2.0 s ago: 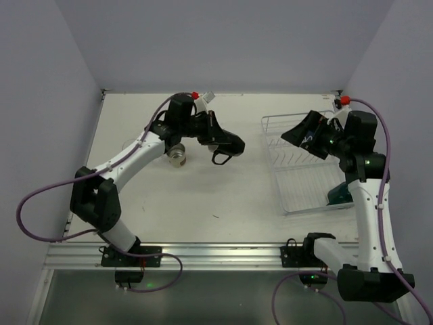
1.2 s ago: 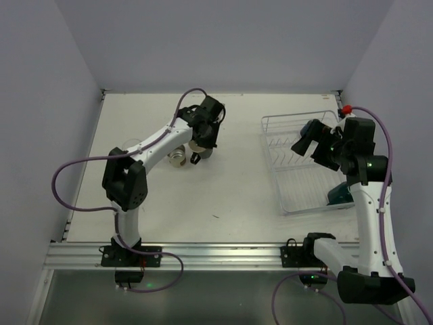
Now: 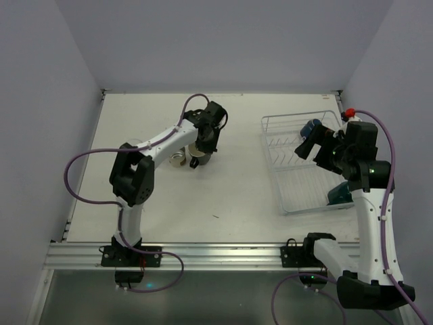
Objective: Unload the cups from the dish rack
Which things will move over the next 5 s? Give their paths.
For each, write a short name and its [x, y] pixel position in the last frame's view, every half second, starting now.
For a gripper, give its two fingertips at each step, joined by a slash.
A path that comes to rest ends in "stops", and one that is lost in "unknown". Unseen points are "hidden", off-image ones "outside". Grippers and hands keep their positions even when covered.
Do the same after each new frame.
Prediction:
robot's left gripper: [209, 153]/[210, 153] [208, 153]/[211, 154] [204, 148]/[214, 151] [217, 140]/[228, 143] [237, 181]/[248, 188] [238, 182]/[249, 189] [235, 187]/[246, 194] stops
robot's right gripper: [297, 150]/[320, 160] [297, 151]/[320, 161] [297, 152]/[321, 162] [322, 162]/[346, 178] [334, 173]/[355, 192] [339, 179]/[357, 200] [348, 179]/[366, 201] [344, 175]/[360, 196] [343, 177]/[358, 197] [340, 180]/[355, 199] [339, 179]/[353, 196]

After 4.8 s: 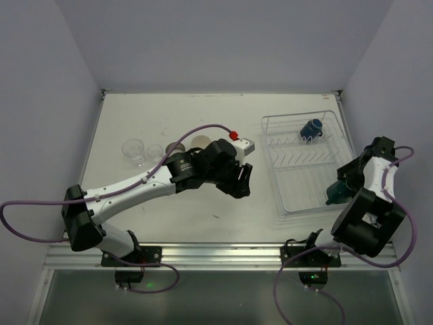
dark green mug: [341, 192] [334, 185] [327, 168] [307, 153] [288, 151] [276, 153] [269, 155] [263, 155] [261, 154] [260, 154] [242, 159]
robot's left gripper: [237, 186]/[249, 193] [238, 187]/[250, 194] [240, 170]/[252, 176] [246, 156]/[249, 158] [251, 155]/[250, 155] [252, 153]/[251, 153] [250, 149]/[247, 149] [247, 150]/[245, 150] [250, 152]/[248, 153] [252, 155]/[252, 155] [247, 158]/[247, 158]
robot's right gripper: [341, 180]/[353, 197] [333, 176]/[348, 192] [328, 156]/[343, 173] [308, 141]/[319, 156] [286, 147]/[293, 156] [279, 147]/[284, 151] [271, 149]/[275, 152] [266, 146]/[269, 150] [263, 147]/[265, 152] [262, 147]/[265, 152] [262, 143]/[271, 151]

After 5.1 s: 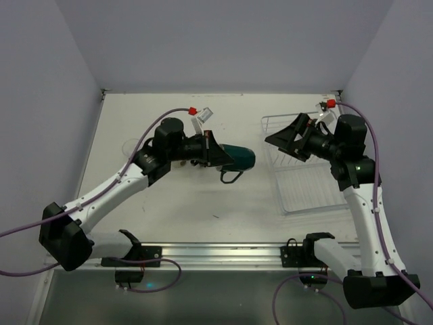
dark green mug: [236, 160] [169, 178] [129, 180] [124, 181] [128, 182] stops
robot's left gripper: [234, 160]/[234, 160] [174, 178]/[174, 178] [134, 174]/[134, 174] [134, 173]/[135, 173] [138, 176]/[138, 176] [138, 177]/[138, 177] [136, 178]/[142, 175] [123, 168]/[139, 160] [156, 166]/[171, 164] [168, 169]/[182, 168] [173, 171]/[187, 171]
robot's right gripper: [267, 139]/[279, 147] [266, 149]/[283, 157] [262, 161]/[279, 165] [259, 165]/[277, 167] [259, 165]/[276, 168] [259, 165]/[276, 168] [259, 165]/[276, 168] [262, 162]/[282, 166] [289, 118]/[309, 131] [313, 110]/[331, 124] [312, 115]/[331, 127]

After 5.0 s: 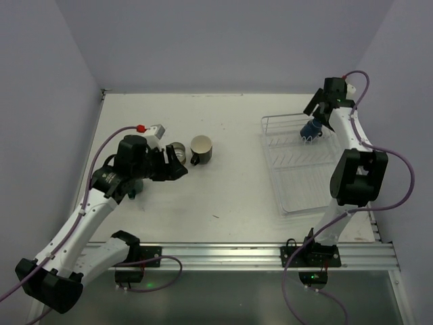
small blue mug: [311, 129] [311, 129] [311, 129] [311, 129] [309, 129] [306, 129] [305, 129] [302, 128] [302, 126] [302, 123] [302, 115]
robot's left gripper: [173, 171]/[187, 171] [174, 173]/[188, 173] [175, 174]/[189, 174] [176, 176]/[190, 176] [177, 177]/[190, 177] [177, 177]/[191, 177] [178, 178]/[191, 178] [178, 179]/[192, 179] [179, 178]/[193, 178] [180, 177]/[194, 177] [190, 175]/[202, 174]
robot's right gripper: [311, 115]/[331, 127] [309, 117]/[326, 128] [309, 119]/[323, 128] [310, 120]/[322, 127] [309, 120]/[322, 127] [304, 119]/[317, 125] [303, 118]/[316, 124] [298, 119]/[312, 123] [298, 117]/[312, 121] [298, 113]/[313, 117] [300, 102]/[315, 107]

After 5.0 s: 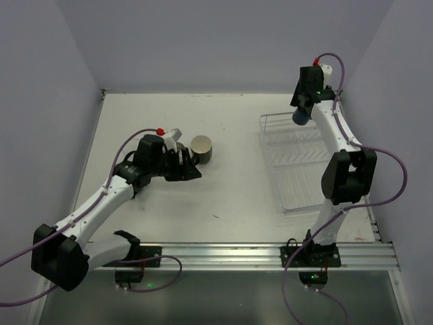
small blue mug: [302, 115] [299, 114] [280, 126] [270, 132] [265, 135] [260, 136] [255, 134] [239, 140] [202, 153] [160, 186] [157, 188]
robot's left gripper: [188, 175]/[201, 175] [218, 152]/[222, 149] [247, 154]/[247, 152] [253, 152]/[254, 150] [256, 143]/[257, 143] [256, 140]/[257, 140] [253, 137]/[253, 137] [240, 143]/[240, 143] [201, 161]/[201, 161] [168, 188]/[168, 188] [164, 190]/[165, 190]
robot's right gripper: [300, 103]/[315, 108] [298, 101]/[313, 108] [278, 114]/[293, 121] [269, 118]/[283, 125] [264, 122]/[277, 128] [259, 123]/[272, 130] [256, 122]/[266, 130] [246, 122]/[258, 133] [263, 129]/[282, 137] [268, 142]/[290, 148] [268, 146]/[291, 151]

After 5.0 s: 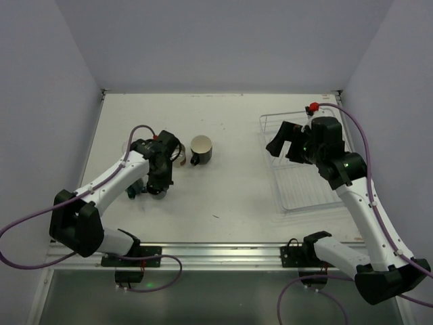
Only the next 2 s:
robot's left gripper: [164, 190]/[165, 190] [169, 190]/[169, 190] [168, 189]/[173, 189] [154, 181]/[176, 181] [171, 173]/[192, 174]
robot's right gripper: [268, 146]/[291, 151] [267, 149]/[290, 153] [265, 152]/[288, 155] [262, 154]/[286, 157] [258, 179]/[278, 182]

